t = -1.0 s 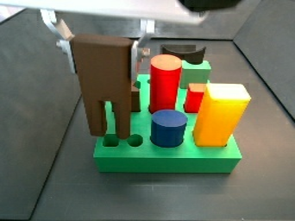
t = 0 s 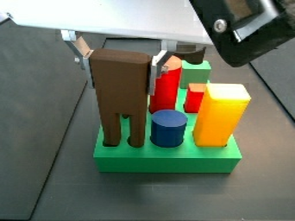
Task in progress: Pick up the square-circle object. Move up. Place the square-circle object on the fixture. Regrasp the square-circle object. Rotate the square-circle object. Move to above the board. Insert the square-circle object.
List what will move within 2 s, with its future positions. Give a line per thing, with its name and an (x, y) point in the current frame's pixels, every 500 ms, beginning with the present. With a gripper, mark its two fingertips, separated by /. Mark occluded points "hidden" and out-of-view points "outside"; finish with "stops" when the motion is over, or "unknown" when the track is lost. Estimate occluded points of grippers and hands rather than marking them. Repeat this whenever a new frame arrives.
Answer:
brown two-legged square-circle block: (121, 94) (115, 94) (111, 100) (114, 112) (115, 118)
gripper: (139, 89)/(111, 86) (134, 89)/(106, 86) (128, 94)/(100, 94) (130, 107)/(103, 107) (131, 116)/(106, 115)

